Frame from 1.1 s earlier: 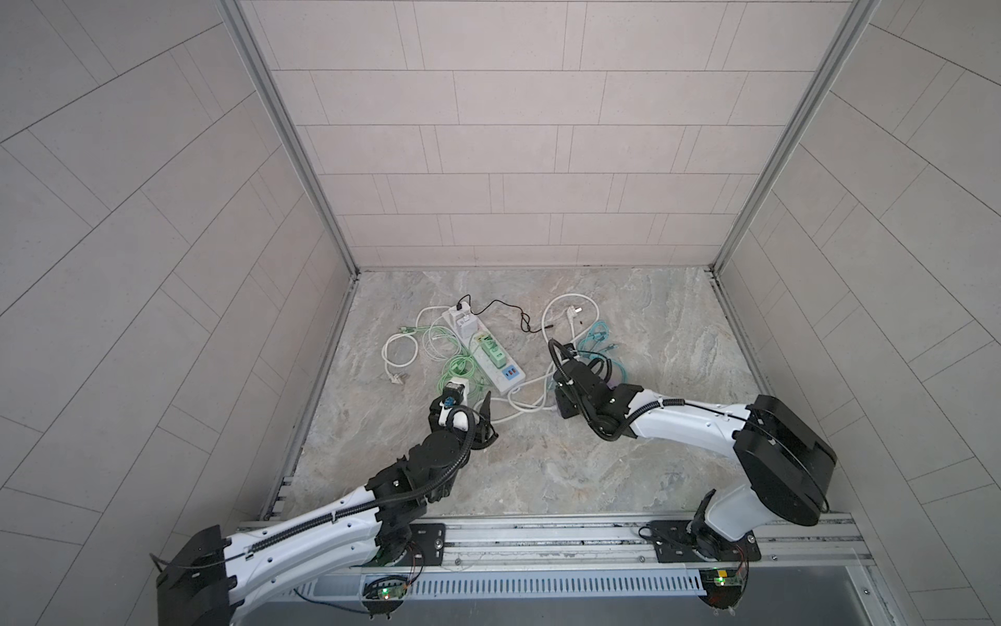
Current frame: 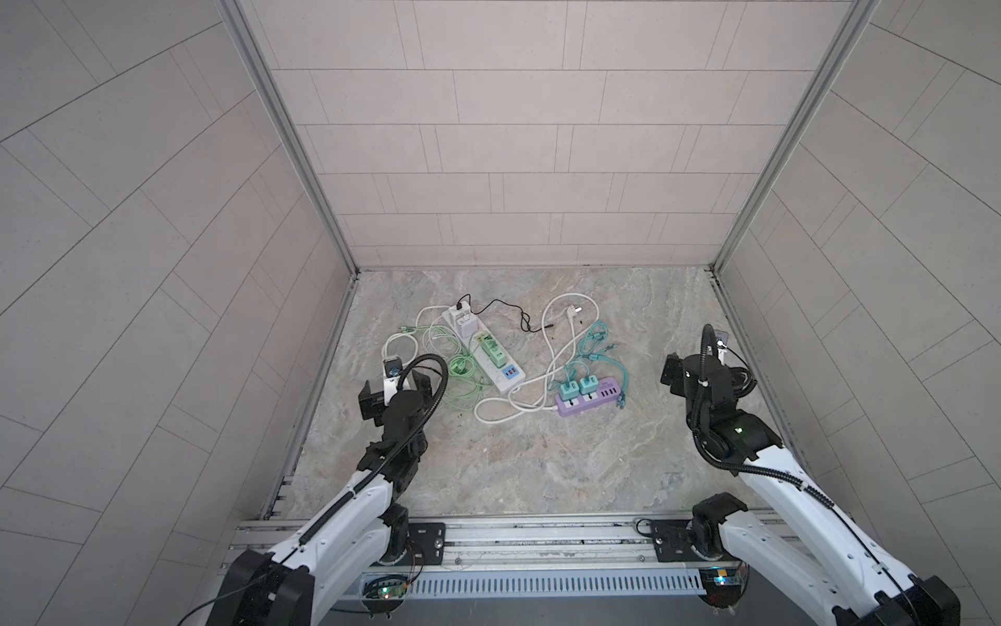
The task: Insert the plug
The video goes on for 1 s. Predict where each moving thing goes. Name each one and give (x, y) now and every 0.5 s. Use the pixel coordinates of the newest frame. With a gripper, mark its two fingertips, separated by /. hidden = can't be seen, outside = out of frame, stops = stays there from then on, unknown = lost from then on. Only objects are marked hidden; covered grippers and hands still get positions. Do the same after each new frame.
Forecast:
left gripper: (368, 380)/(413, 372) (380, 376)/(422, 369) (385, 366)/(429, 363)

